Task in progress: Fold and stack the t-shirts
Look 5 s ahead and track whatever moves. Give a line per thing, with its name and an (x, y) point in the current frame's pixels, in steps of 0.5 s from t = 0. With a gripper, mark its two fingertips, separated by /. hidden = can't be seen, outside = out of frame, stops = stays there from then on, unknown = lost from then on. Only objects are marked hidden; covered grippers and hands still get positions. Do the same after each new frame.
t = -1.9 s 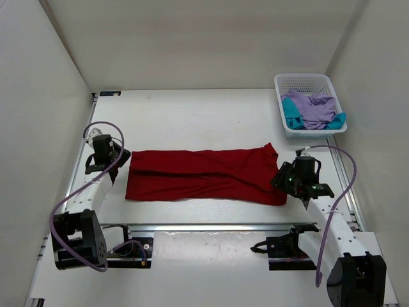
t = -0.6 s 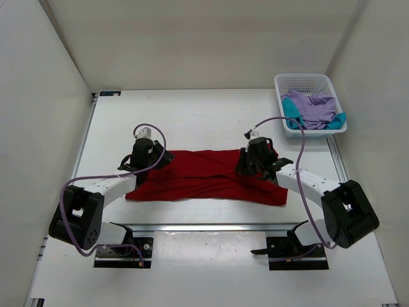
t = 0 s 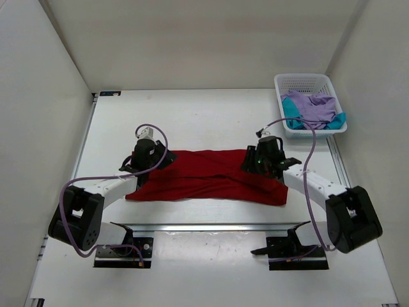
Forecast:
red t-shirt: (208, 175) (208, 175) (208, 175) (208, 175) (208, 175) (208, 175) (208, 174) (208, 173) (203, 170) (196, 159) (195, 146)
robot's left gripper: (175, 157)/(177, 156) (180, 159)/(182, 159) (181, 160)/(183, 159) (182, 159)/(184, 158) (181, 155)/(183, 154) (166, 153)/(167, 151) (154, 152)/(155, 150) (161, 145)/(162, 143) (198, 160)/(201, 160) (187, 151)/(190, 150) (179, 165)/(182, 165)
robot's right gripper: (241, 167)/(247, 168) (235, 167)/(239, 167) (233, 176)/(235, 176) (229, 188)/(235, 188) (267, 154)/(273, 156) (269, 151)/(272, 153) (277, 152)/(278, 152) (275, 151)/(280, 154) (242, 179)/(243, 179) (215, 125)/(217, 125) (204, 122)/(211, 121)

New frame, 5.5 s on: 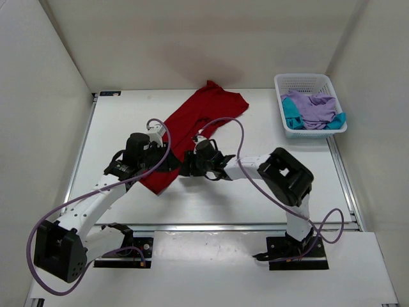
red t-shirt: (193, 132) (193, 138) (206, 150) (209, 155) (210, 158) (210, 157) (211, 152) (211, 147) (212, 141) stops
robot's left gripper: (178, 163)/(181, 163) (177, 164)/(181, 164) (172, 193)/(179, 192) (178, 201)/(178, 201) (175, 211)/(187, 211) (178, 214)/(184, 214) (181, 218)/(181, 218) (183, 196)/(183, 196) (187, 150)/(187, 150) (189, 141)/(190, 140) (183, 133)/(187, 131)
robot's right gripper: (180, 173)/(188, 173) (198, 173)/(199, 174) (236, 186)/(241, 186) (229, 151)/(230, 151) (227, 174)/(233, 174) (236, 215)/(242, 216) (233, 220)/(235, 220) (229, 195)/(230, 195) (239, 147)/(240, 147) (240, 142)/(242, 142) (235, 130)/(237, 130)

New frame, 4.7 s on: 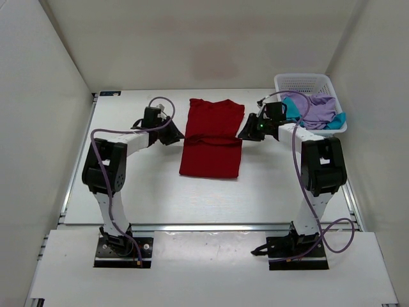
red t-shirt: (213, 139) (213, 139) (212, 142) (212, 143) (212, 144) (212, 144) (214, 158) (213, 158) (213, 141) (210, 131) (210, 130)
robot's left gripper: (180, 139)/(184, 137) (195, 154)/(197, 152) (192, 175)/(194, 174) (180, 167)/(183, 165) (175, 181)/(181, 177) (182, 180)/(183, 178) (182, 187)/(182, 187) (184, 161)/(184, 161) (190, 124)/(190, 124) (175, 115)/(183, 106) (172, 139)/(183, 131)
robot's right gripper: (239, 136)/(243, 138) (217, 138)/(218, 138) (212, 137)/(213, 138) (228, 150)/(229, 150) (233, 176)/(236, 177) (234, 179)/(239, 180) (232, 196)/(233, 196) (241, 165)/(243, 165) (244, 119)/(245, 120) (231, 101)/(237, 104) (231, 96)/(242, 94)

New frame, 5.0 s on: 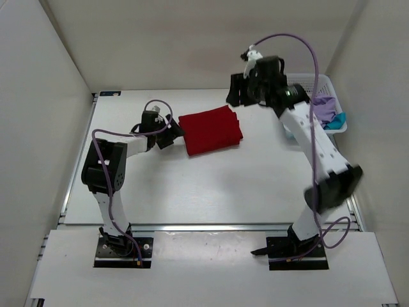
red t-shirt: (210, 130) (217, 125) (143, 117) (114, 119) (109, 120) stops
purple t-shirt: (313, 109) (313, 109) (313, 109) (313, 109) (313, 109) (313, 109) (313, 109) (313, 109) (314, 108) (286, 93) (228, 132)
robot's left gripper: (173, 141)/(184, 133) (197, 134)/(197, 134) (127, 115)/(127, 115) (118, 139)/(123, 124) (165, 130)/(179, 122) (203, 183)/(210, 184) (211, 194)/(217, 196) (211, 195)/(217, 197) (210, 194)/(216, 196) (205, 187)/(211, 187) (178, 164)/(183, 159)
robot's right gripper: (229, 100)/(241, 98) (242, 164)/(252, 164) (243, 176)/(251, 176) (237, 181)/(245, 181) (245, 159)/(246, 159) (273, 127)/(279, 128) (307, 104)/(315, 107) (320, 111)/(329, 116) (322, 109)/(323, 110) (317, 49)/(319, 50) (256, 48)/(258, 48)

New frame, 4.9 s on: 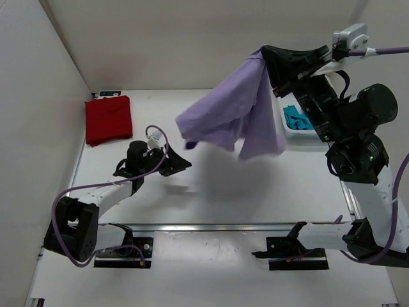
purple t-shirt: (238, 113) (204, 181) (203, 182) (203, 183) (203, 184) (208, 169) (200, 160) (194, 166) (222, 178) (205, 170) (195, 165)
robot's left gripper: (186, 168)/(191, 164) (175, 158)/(179, 152) (180, 153)/(187, 148) (165, 193)/(176, 189) (172, 197)/(175, 196) (174, 186)/(174, 186) (156, 109)/(156, 109) (136, 85)/(136, 85) (165, 117)/(165, 117) (158, 112)/(158, 112) (156, 115)/(168, 110)
robot's right gripper: (256, 46)/(258, 45) (258, 152)/(259, 152) (252, 155)/(253, 155) (194, 151)/(207, 145) (189, 155)/(193, 153) (209, 137)/(210, 137) (229, 110)/(231, 109) (252, 123)/(255, 122) (287, 143)/(287, 142) (305, 115)/(307, 114) (323, 106)/(325, 105)

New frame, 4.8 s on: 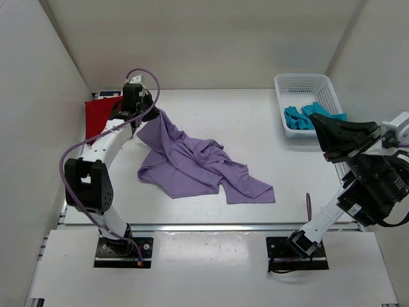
purple t-shirt: (195, 165) (195, 165) (195, 165) (195, 165) (195, 165) (197, 164) (201, 160) (205, 155) (210, 149) stops
robot's left gripper: (158, 112)/(158, 112) (157, 113)/(173, 106) (150, 142)/(166, 135) (139, 178)/(151, 171) (145, 178)/(145, 178) (149, 151)/(149, 151) (140, 155)/(146, 153) (153, 166)/(157, 164) (161, 139)/(173, 133) (131, 165)/(137, 157) (136, 155)/(136, 154)
robot's right gripper: (305, 117)/(307, 115) (371, 86)/(376, 87) (249, 132)/(259, 129) (253, 184)/(260, 184) (245, 185)/(252, 185) (248, 179)/(255, 180) (244, 167)/(253, 168) (245, 164)/(246, 164) (255, 141)/(263, 144) (252, 167)/(258, 168) (266, 172)/(273, 175)

